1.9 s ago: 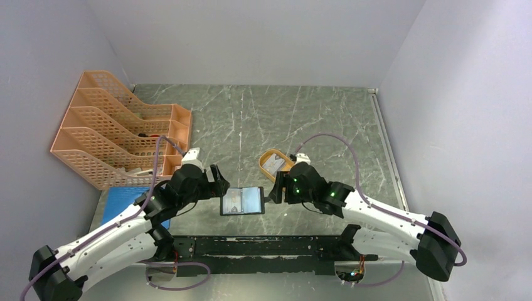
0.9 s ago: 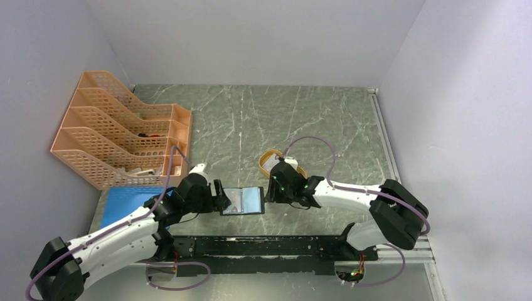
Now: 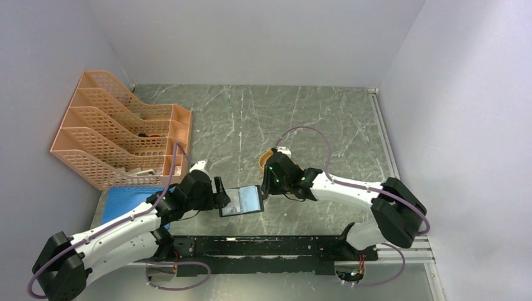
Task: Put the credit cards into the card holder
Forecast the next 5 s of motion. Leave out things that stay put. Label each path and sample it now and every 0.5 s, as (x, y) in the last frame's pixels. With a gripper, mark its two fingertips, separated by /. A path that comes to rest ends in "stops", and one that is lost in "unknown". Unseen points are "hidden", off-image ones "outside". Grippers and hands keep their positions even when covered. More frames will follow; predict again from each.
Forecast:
silver credit card: hidden hidden (290, 179) (290, 179) (290, 179) (290, 179) (290, 178) (289, 178) (286, 181) (281, 185) (276, 189)
robot's left gripper: (212, 201)/(229, 199) (224, 194)/(236, 193) (219, 191)/(231, 190) (217, 193)/(229, 192) (217, 194)/(229, 193) (216, 195)/(228, 193) (217, 195)/(228, 193) (217, 195)/(228, 194) (216, 195)/(228, 194) (214, 194)/(226, 193) (222, 192)/(240, 193)
robot's right gripper: (262, 188)/(268, 188) (258, 192)/(266, 191) (278, 161)/(290, 168) (277, 162)/(288, 170) (275, 162)/(283, 168) (278, 165)/(283, 169) (281, 167)/(283, 169) (282, 167)/(283, 168) (282, 162)/(283, 162) (284, 156)/(284, 156) (284, 172)/(284, 172)

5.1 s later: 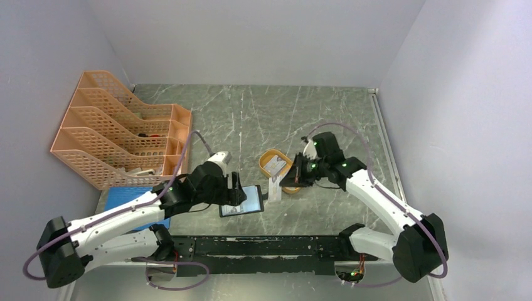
silver credit card: (274, 190) (267, 207) (263, 211) (260, 214) (267, 211) (273, 209) (274, 209) (268, 210) (263, 208) (261, 204) (261, 203)
robot's left gripper: (228, 194)/(246, 196) (233, 196)/(251, 198) (232, 197)/(250, 199) (233, 196)/(250, 198) (242, 187)/(259, 192) (240, 193)/(255, 199) (245, 193)/(247, 194) stops
robot's right gripper: (280, 184)/(281, 184) (271, 201)/(272, 201) (268, 206)/(268, 206) (264, 208)/(264, 208) (273, 204)/(273, 204) (278, 204)/(278, 204) (278, 203)/(278, 203) (271, 205)/(271, 205) (266, 204)/(267, 204) (263, 195)/(263, 195) (265, 196)/(265, 196)

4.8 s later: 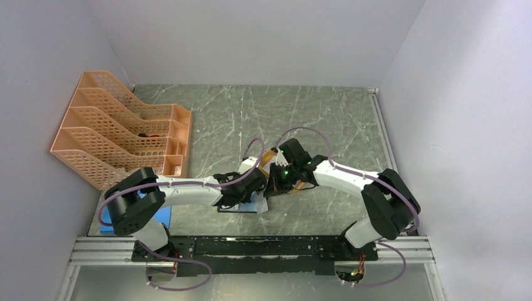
silver credit card: (261, 202) (260, 205) (263, 196) (260, 198) (261, 201) (258, 203) (254, 204) (245, 205) (242, 204) (242, 206) (242, 210)
robot's left gripper: (245, 194)/(245, 194) (245, 194)/(245, 194) (244, 194)/(245, 194) (244, 194)/(244, 194) (244, 194)/(244, 194) (242, 196)/(243, 196) (236, 193)/(246, 195) (232, 187)/(244, 189) (215, 196)/(226, 197) (203, 201)/(214, 199) (203, 203)/(213, 202)
robot's right gripper: (265, 195)/(265, 195) (264, 198)/(264, 198) (267, 187)/(267, 187) (264, 190)/(265, 190) (264, 193)/(264, 193) (260, 195)/(261, 195) (258, 194)/(258, 194) (247, 200)/(247, 200) (247, 199)/(247, 199) (245, 201)/(245, 201) (248, 204)/(248, 204)

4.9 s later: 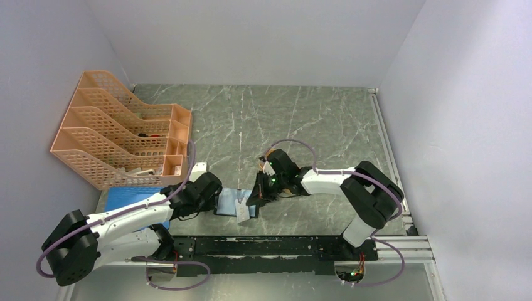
robot's left gripper: (203, 203)/(214, 202) (204, 204)/(214, 203) (206, 206)/(215, 204) (208, 205)/(216, 204) (209, 205)/(217, 204) (209, 205)/(217, 204) (210, 205)/(218, 203) (212, 205)/(219, 204) stops
robot's right gripper: (247, 203)/(247, 204) (247, 203)/(247, 203) (245, 202)/(245, 202) (246, 198)/(246, 199) (246, 197)/(246, 197) (245, 197)/(245, 197) (244, 199)/(245, 199) (248, 197)/(248, 197) (247, 198)/(248, 198) (240, 200)/(240, 200) (240, 193)/(252, 195)

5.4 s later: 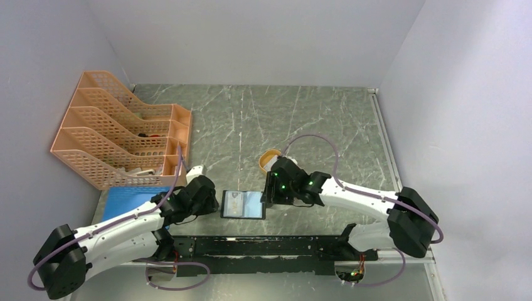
robot's left gripper: (209, 206)/(218, 204) (208, 206)/(217, 205) (227, 205)/(229, 204) (220, 196)/(228, 195) (205, 193)/(214, 190) (203, 190)/(220, 186) (218, 199)/(233, 198) (222, 206)/(231, 206) (229, 206)/(229, 206) stops
robot's right gripper: (262, 200)/(273, 201) (269, 201)/(276, 202) (265, 188)/(265, 188) (239, 191)/(239, 191) (218, 205)/(228, 202) (240, 192)/(249, 188) (249, 200)/(259, 197) (248, 200)/(259, 197) (247, 204)/(258, 202) (240, 208)/(251, 208) (239, 211)/(248, 213)

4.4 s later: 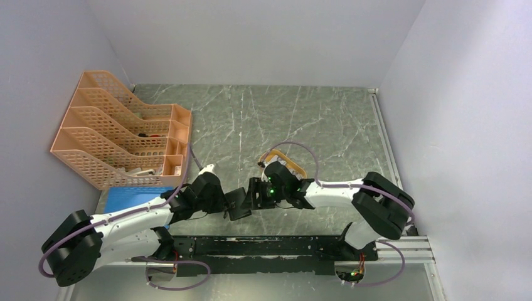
black card holder: (238, 204) (238, 203) (239, 202) (238, 197) (235, 172) (254, 127) (266, 115) (265, 120) (261, 123) (255, 122) (238, 132)
robot's left gripper: (228, 206)/(228, 206) (229, 206)/(229, 206) (229, 207)/(229, 206) (229, 207)/(229, 207) (211, 183)/(231, 178) (208, 131)/(228, 126) (234, 118)/(253, 114) (241, 120)/(256, 115) (255, 125)/(263, 122) (255, 126)/(258, 125) (226, 125)/(230, 126)
robot's right gripper: (241, 207)/(251, 207) (239, 211)/(248, 213) (238, 211)/(244, 213) (239, 212)/(241, 213) (236, 187)/(239, 186) (268, 133)/(272, 131) (277, 121)/(281, 119) (276, 123)/(280, 121) (272, 125)/(275, 123) (271, 126)/(276, 123) (250, 151)/(268, 124)

